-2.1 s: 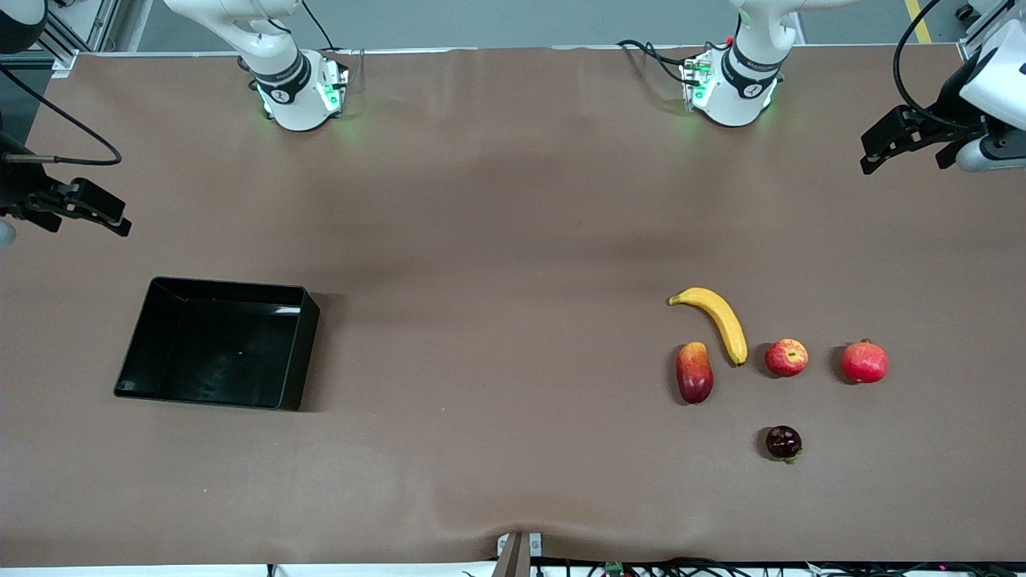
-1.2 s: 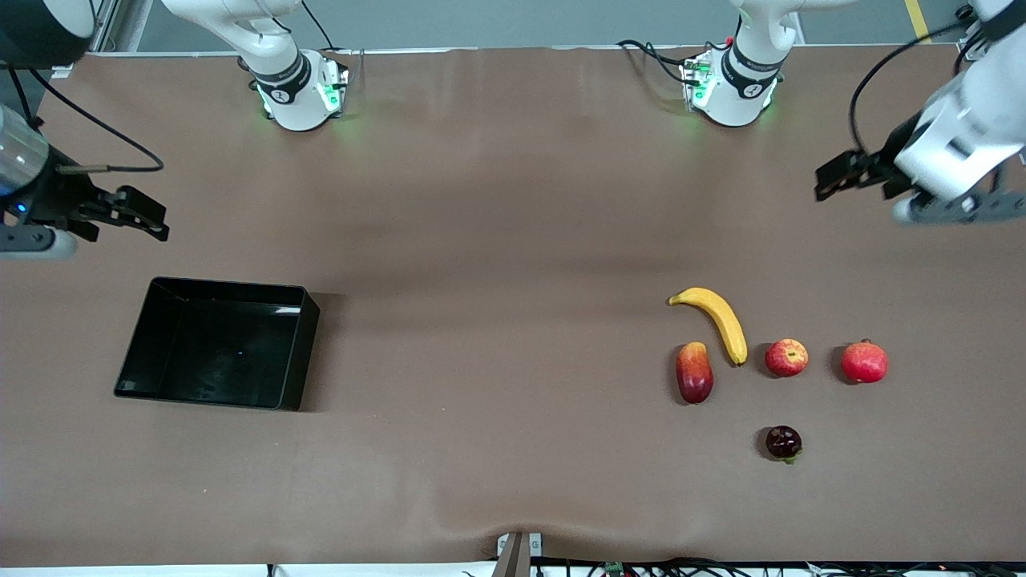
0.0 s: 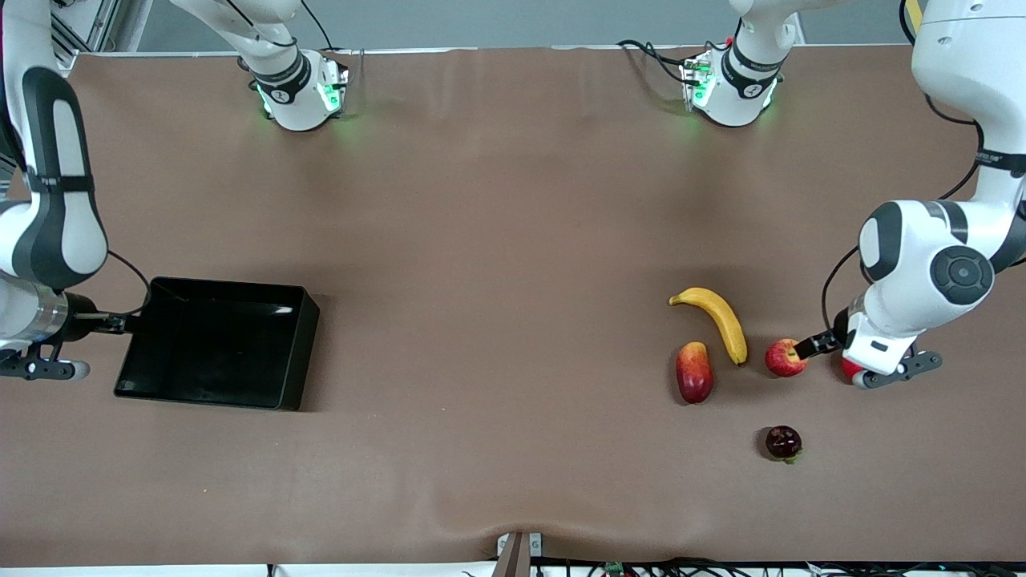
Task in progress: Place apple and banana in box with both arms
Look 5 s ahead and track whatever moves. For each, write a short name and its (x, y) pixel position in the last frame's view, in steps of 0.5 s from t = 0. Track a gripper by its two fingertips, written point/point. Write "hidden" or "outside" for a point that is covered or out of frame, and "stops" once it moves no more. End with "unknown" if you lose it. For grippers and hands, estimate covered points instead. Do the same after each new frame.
black box: (218, 343) (218, 343) (219, 343) (262, 342) (306, 342) (364, 335) (471, 306) (521, 298) (540, 297) stops
red apple: (786, 357) (786, 357) (786, 357) (794, 349) (801, 341) (792, 331) (705, 309) (627, 290) (583, 287) hidden hidden
robot's left gripper: (803, 356)/(846, 341) (786, 372)/(829, 363) (767, 367)/(808, 360) (768, 362)/(807, 356) (773, 353)/(806, 349) (776, 331)/(813, 325) (684, 308)/(721, 299) (608, 288)/(643, 275) (556, 293)/(589, 279) (555, 300)/(586, 287) (562, 307)/(597, 290)
robot's right gripper: (102, 327)/(150, 330) (120, 335)/(163, 339) (145, 334)/(167, 336) (152, 343)/(154, 343) (178, 354)/(179, 354) (298, 341)/(300, 341) (400, 305)/(401, 305) (449, 293)/(450, 293) (461, 291)/(474, 292) (408, 310)/(450, 316) (356, 325)/(399, 331)

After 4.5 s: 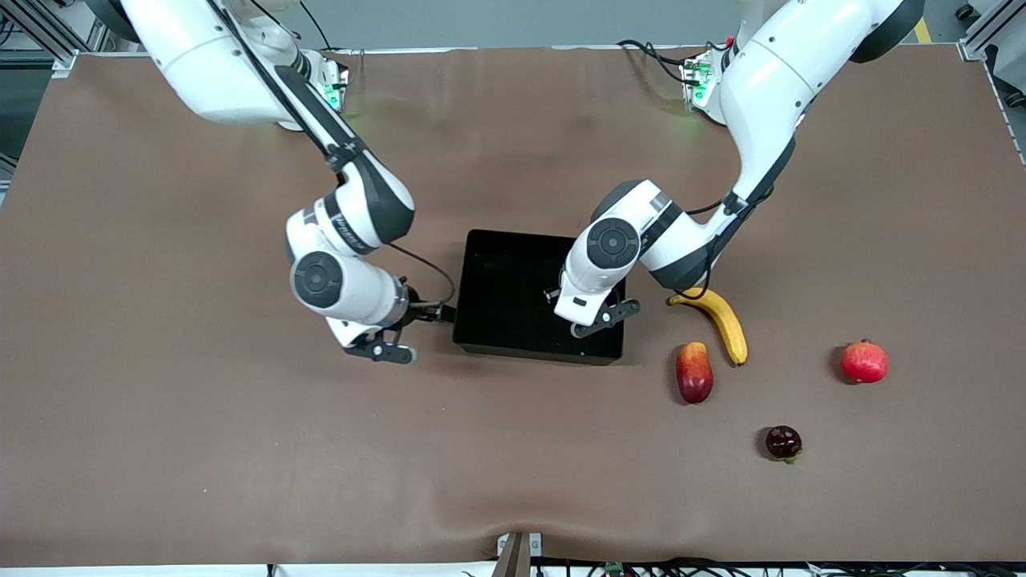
robot's left gripper: (555, 300)/(586, 287) (562, 308)/(598, 291) (601, 326)/(644, 304) (738, 320)/(792, 295) (845, 266)/(914, 250) (878, 198)/(947, 192) (873, 179)/(941, 174) (885, 175)/(954, 169) stops
robot's right gripper: (405, 311)/(447, 317) (350, 327)/(394, 333) (251, 326)/(298, 326) (132, 272)/(187, 268) (65, 206)/(125, 206) (59, 185)/(120, 190) (36, 192)/(101, 198) stops

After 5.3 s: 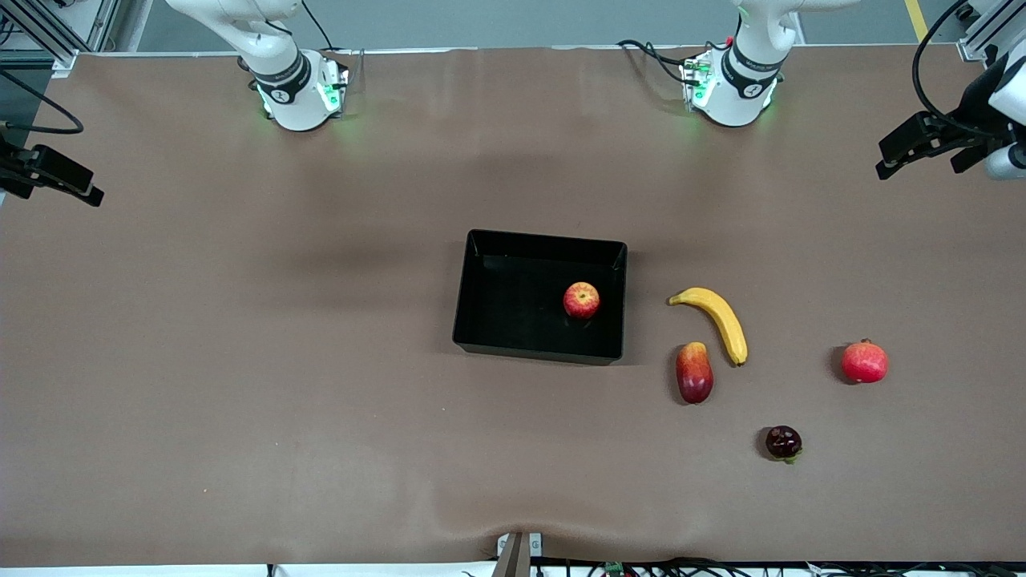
yellow banana: (717, 321) (717, 321) (717, 321) (717, 321) (717, 321) (722, 316) (698, 305) (637, 290) (578, 276) (541, 286) (529, 294)
robot's left gripper: (881, 174)/(950, 168) (861, 203)/(924, 194) (797, 279)/(848, 265) (750, 313)/(793, 301) (718, 319)/(756, 307) (716, 316)/(737, 310) (737, 295)/(755, 290) (665, 269)/(684, 262) (574, 274)/(591, 265) (535, 287)/(551, 278) (526, 291)/(541, 284)

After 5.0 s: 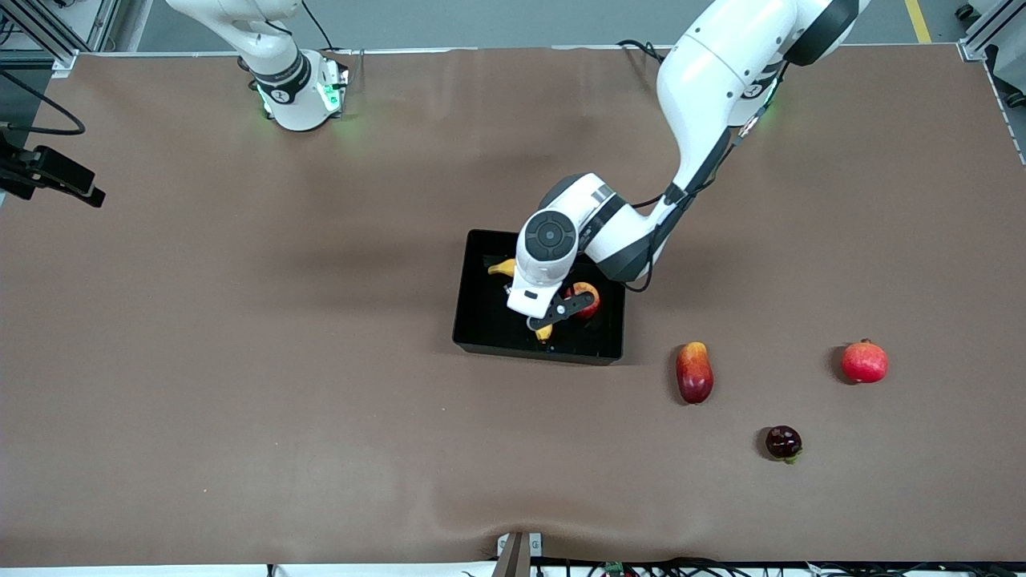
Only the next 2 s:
robot's left gripper: (526, 291)/(542, 284) (519, 304)/(551, 292) (637, 320)/(688, 301) (838, 269)/(900, 247) (897, 229)/(966, 212)

